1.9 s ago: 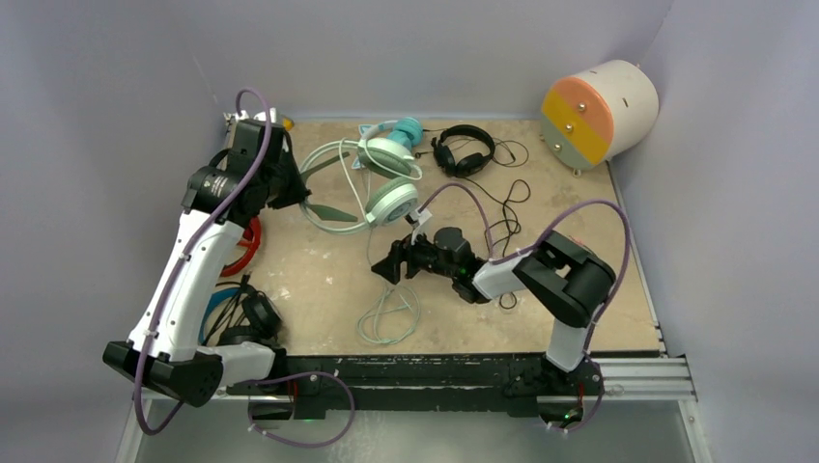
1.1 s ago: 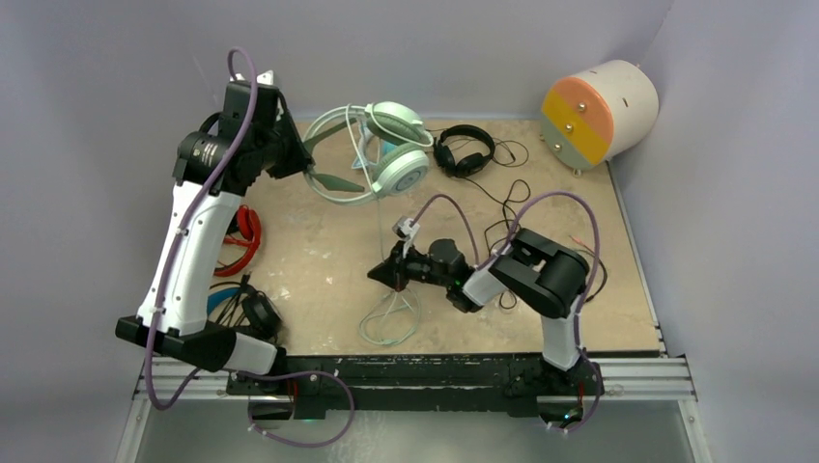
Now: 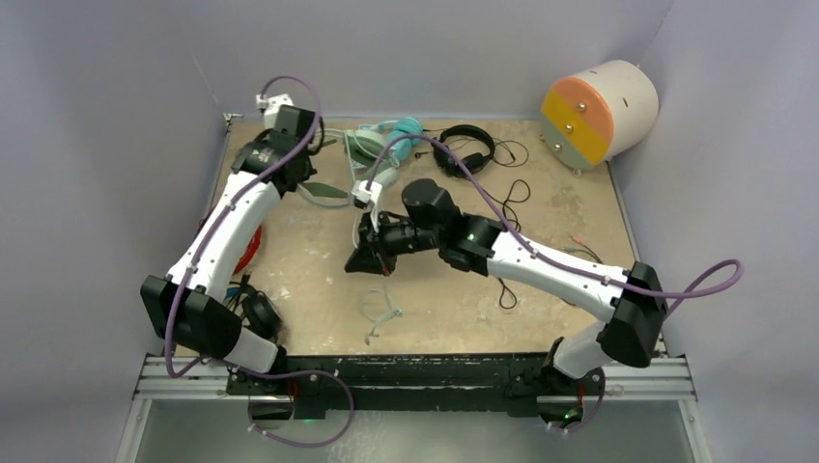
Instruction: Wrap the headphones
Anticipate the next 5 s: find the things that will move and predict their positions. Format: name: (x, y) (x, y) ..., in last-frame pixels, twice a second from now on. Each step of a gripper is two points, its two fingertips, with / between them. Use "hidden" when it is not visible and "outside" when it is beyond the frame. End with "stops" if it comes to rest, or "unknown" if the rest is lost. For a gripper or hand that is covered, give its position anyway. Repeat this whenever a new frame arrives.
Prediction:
mint green headphones: (352, 166) (360, 216) (375, 237) (387, 252) (401, 243) (411, 221) stops
robot's left gripper: (291, 172)/(294, 171) (304, 201)/(307, 201) (322, 210)/(325, 211) (332, 219)/(334, 221) (352, 227)/(354, 229) (360, 197)/(363, 197) (358, 193)/(360, 193) (355, 197)/(358, 197) stops
robot's right gripper: (345, 269)/(345, 269) (382, 228)/(382, 228) (405, 202)/(406, 201) (430, 192)/(432, 191) (436, 202)/(441, 200) (428, 212)/(434, 210) (425, 230)/(432, 226) (428, 233)/(435, 229) (438, 232)/(449, 226) stops

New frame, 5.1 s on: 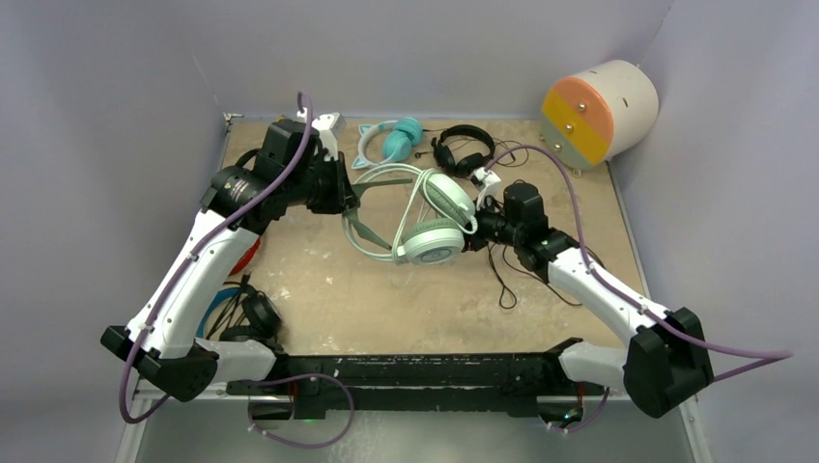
mint green headphones: (413, 215) (367, 156) (319, 124) (315, 123) (342, 128) (351, 120) (352, 108) (350, 111) (342, 135) (333, 161) (348, 193)
robot's left gripper: (357, 202)/(360, 202) (314, 163)/(317, 163) (263, 145)/(266, 143) (258, 147)/(260, 145) (296, 155)/(298, 153) (294, 122)/(296, 121) (298, 119)/(300, 117) (301, 122)/(303, 120) (293, 131)/(296, 129) (278, 175)/(280, 174) (284, 192)/(287, 192)
robot's right gripper: (440, 237)/(447, 233) (454, 247)/(454, 247) (515, 258)/(515, 258) (495, 232)/(526, 244) (423, 215)/(444, 198) (385, 188)/(402, 167) (370, 177)/(390, 159) (346, 222)/(350, 216) (356, 288)/(356, 288) (352, 325)/(352, 325) (346, 263)/(346, 263)

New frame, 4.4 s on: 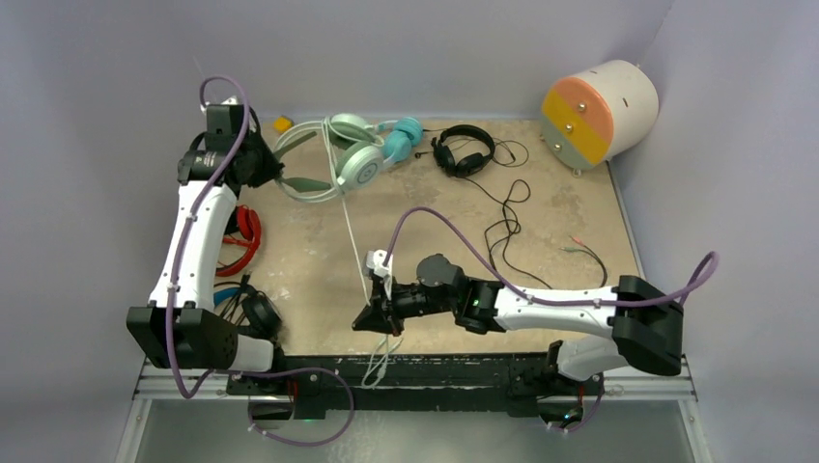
mint green headphones: (331, 157) (346, 189) (361, 221) (375, 241) (384, 247) (398, 240) (410, 217) (414, 197) (416, 181) (412, 171) (412, 169)
robot's left gripper: (279, 171)/(281, 169) (284, 191)/(287, 190) (308, 208)/(311, 208) (323, 214)/(325, 215) (331, 219)/(334, 220) (350, 212)/(353, 212) (354, 198)/(357, 198) (356, 186)/(358, 186) (353, 180)/(355, 179) stops
robot's right gripper: (352, 328)/(352, 328) (344, 274)/(344, 274) (378, 221)/(378, 221) (400, 210)/(400, 210) (424, 200)/(429, 197) (421, 212)/(426, 210) (408, 209)/(417, 203) (410, 219)/(418, 213) (397, 240)/(401, 236) (406, 244)/(420, 235) (412, 208)/(435, 206)

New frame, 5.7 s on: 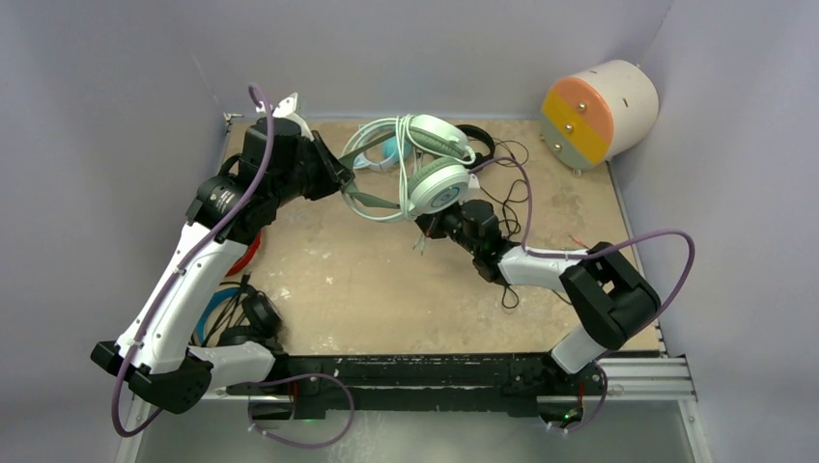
mint green headphones: (412, 166) (398, 152) (387, 170) (386, 209) (390, 231) (398, 238) (406, 252) (409, 249) (381, 229) (352, 209) (322, 198)
robot's left gripper: (351, 174)/(353, 173) (345, 170)/(347, 169) (333, 190)/(336, 189) (338, 221)/(340, 220) (346, 240)/(348, 239) (353, 245)/(355, 244) (357, 249)/(360, 249) (364, 250)/(367, 250) (365, 251)/(367, 250) (336, 237)/(338, 236) (274, 235)/(276, 232)
robot's right gripper: (411, 214)/(411, 214) (401, 253)/(401, 253) (392, 260)/(392, 260) (374, 245)/(374, 245) (378, 242)/(380, 242) (373, 242)/(383, 240) (370, 235)/(386, 231) (376, 224)/(386, 220) (387, 228)/(398, 221) (406, 232)/(416, 226) (416, 235)/(427, 228)

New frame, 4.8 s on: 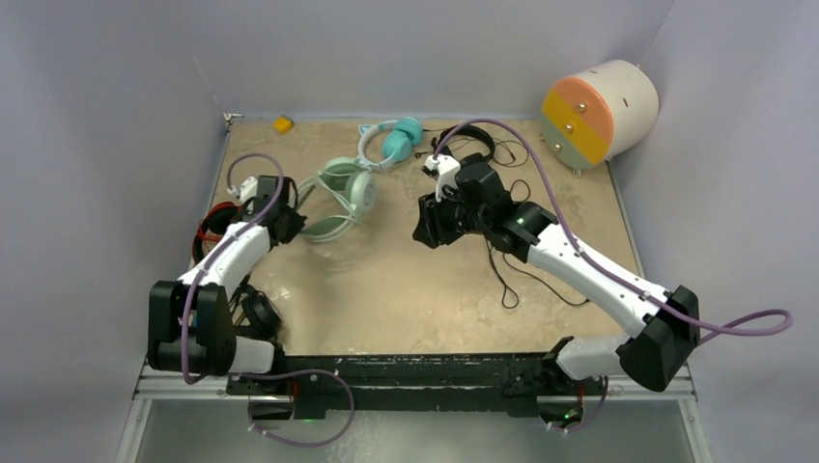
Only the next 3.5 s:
mint green headphones: (337, 198) (316, 201) (311, 204) stops
robot's left gripper: (298, 228)/(299, 227) (273, 238)/(285, 217) (313, 218)/(341, 204) (319, 218)/(350, 219) (270, 221)/(307, 217) stops
robot's right gripper: (415, 234)/(426, 227) (413, 239)/(425, 231) (419, 249)/(432, 239) (434, 250)/(456, 234) (469, 226)/(504, 216) (514, 223)/(551, 223) (521, 223)/(556, 222) (526, 216)/(561, 217)

